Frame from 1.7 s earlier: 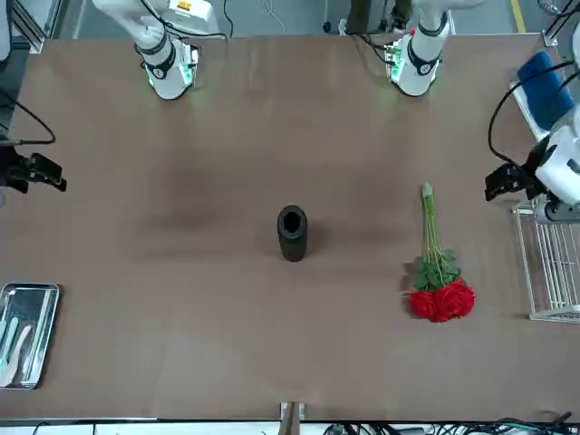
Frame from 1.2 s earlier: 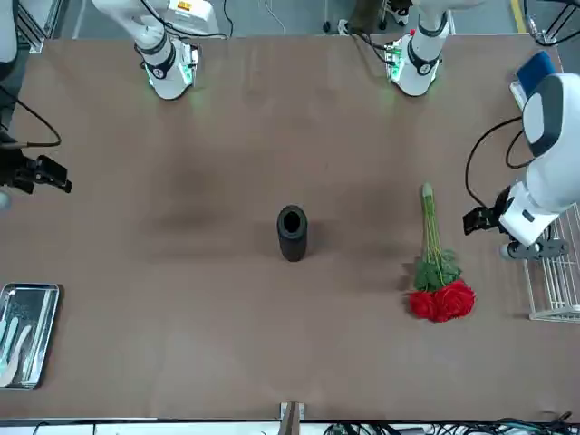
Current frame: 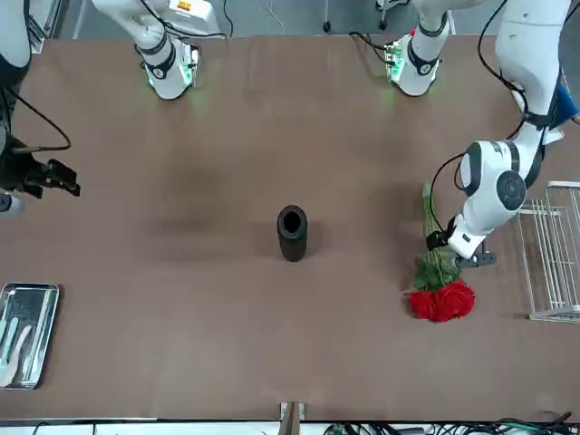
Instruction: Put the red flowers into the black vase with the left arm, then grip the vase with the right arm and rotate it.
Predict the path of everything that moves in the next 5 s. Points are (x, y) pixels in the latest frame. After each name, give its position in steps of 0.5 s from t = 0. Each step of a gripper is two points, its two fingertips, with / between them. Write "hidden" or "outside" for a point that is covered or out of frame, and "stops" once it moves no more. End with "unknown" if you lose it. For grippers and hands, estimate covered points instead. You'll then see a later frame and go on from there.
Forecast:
red rose bouquet: (439, 272) (439, 272) (439, 272) (446, 275) (454, 277) (471, 278) (491, 269) (485, 249) (455, 224) (358, 179) (321, 169)
left gripper: (79, 196)/(75, 184) (74, 202)/(71, 190) (73, 204)/(71, 192) (73, 204)/(70, 192) (72, 204)/(69, 192) (72, 204)/(69, 192) (70, 205)/(68, 192) (71, 205)/(68, 192) (75, 201)/(73, 188) stops
right gripper: (429, 250)/(444, 243) (427, 253)/(445, 245) (425, 253)/(441, 247) (432, 254)/(444, 248) (438, 254)/(448, 249) (451, 253)/(457, 247) (455, 246)/(462, 236) (430, 234)/(437, 221) (392, 222)/(399, 211) (310, 198)/(321, 192) (294, 192)/(304, 187)

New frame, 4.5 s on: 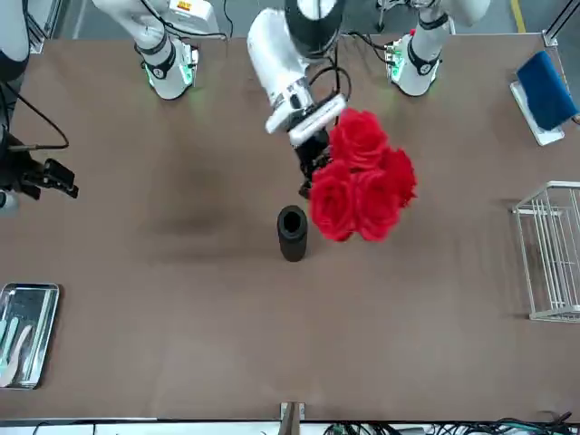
red rose bouquet: (358, 179) (321, 169) (307, 163) (307, 159) (306, 155) (303, 155) (298, 165) (297, 178) (296, 183) (294, 187) (299, 187)
left gripper: (76, 198)/(73, 186) (78, 198)/(74, 186) (80, 198)/(77, 186) (81, 198)/(78, 186) (83, 198)/(80, 186) (84, 198)/(81, 186) (85, 198)/(82, 186) stops
right gripper: (310, 198)/(321, 192) (294, 192)/(304, 187) (290, 191)/(301, 186) (291, 191)/(302, 185) (292, 190)/(303, 184) (291, 191)/(302, 186) (288, 199)/(299, 193) (287, 207)/(298, 202) (286, 210)/(300, 203) (283, 212)/(303, 202) (279, 216)/(308, 201)

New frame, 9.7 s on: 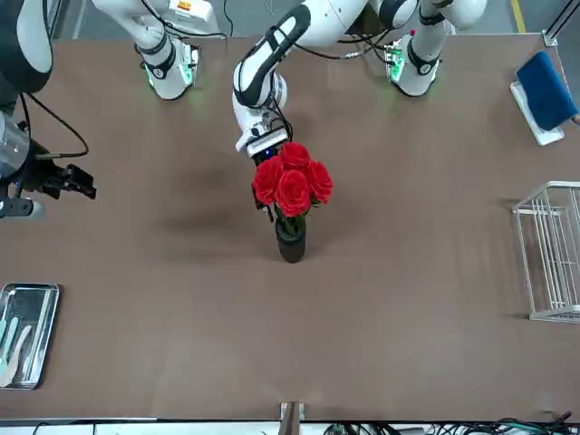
red rose bouquet: (293, 187) (294, 186) (296, 185) (298, 185) (298, 185) (298, 185) (298, 185) (298, 185) (303, 186) stops
left gripper: (94, 199)/(92, 187) (94, 199)/(92, 187) (95, 200)/(92, 187) (97, 201)/(95, 188) (122, 205)/(120, 191) (174, 211)/(170, 196) (217, 222)/(213, 205) (252, 230)/(246, 214) (292, 230)/(278, 207) (296, 235)/(281, 211) (299, 234)/(283, 211)
right gripper: (272, 222)/(302, 205) (268, 216)/(297, 197) (263, 203)/(291, 183) (254, 181)/(281, 159) (255, 154)/(287, 138) (272, 133)/(306, 112) (322, 178)/(358, 153) (381, 225)/(420, 196) (472, 228)/(515, 201) (494, 212)/(490, 194) (488, 187)/(486, 171)

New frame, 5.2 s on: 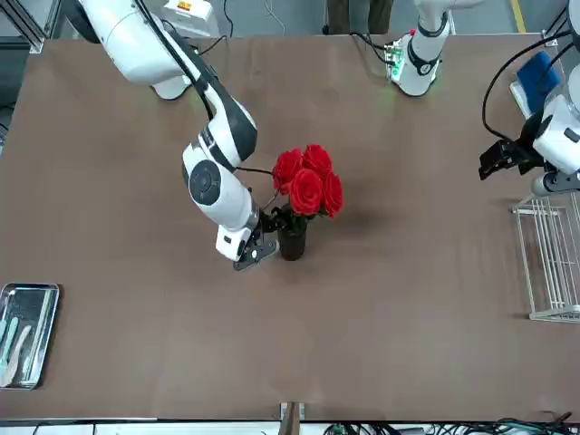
red rose bouquet: (305, 188) (306, 188) (306, 188) (307, 186) (308, 186) (306, 190) (303, 194) (299, 197) (296, 196) (292, 191) (288, 186)
black vase: (291, 233) (291, 233) (292, 232) (292, 232) (292, 232) (291, 233) (289, 232) (287, 230) (284, 229) (280, 229) (275, 229)
left gripper: (300, 233)/(285, 210) (300, 233)/(285, 210) (301, 231)/(285, 208) (302, 228)/(285, 207) (303, 227)/(286, 207) (300, 229)/(285, 210) (297, 229)/(283, 210) (296, 227)/(281, 209) (294, 225)/(277, 209) (291, 222)/(270, 210) (288, 219)/(263, 212)
right gripper: (482, 179)/(481, 164) (492, 178)/(492, 162) (501, 177)/(501, 161) (505, 177)/(505, 161) (500, 175)/(500, 159) (497, 179)/(497, 162) stops

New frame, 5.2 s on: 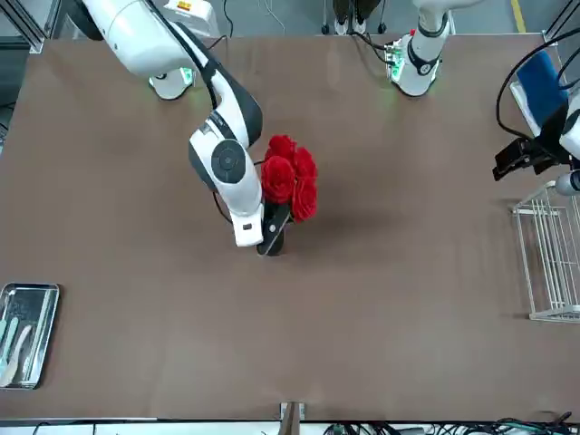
red rose bouquet: (286, 184) (281, 181) (275, 187) (275, 191) (274, 195) (273, 198) (272, 198) (268, 201) stops
black vase: (273, 228) (267, 239) (264, 247) (263, 246) stops
left gripper: (286, 217)/(260, 212) (282, 224)/(254, 223) (278, 232)/(250, 231) (276, 235)/(249, 229) (274, 238)/(249, 227) (272, 241)/(248, 224) (268, 248)/(248, 218) (259, 253)/(243, 214) (249, 253)/(238, 210) (239, 252)/(233, 208) (209, 259)/(216, 216)

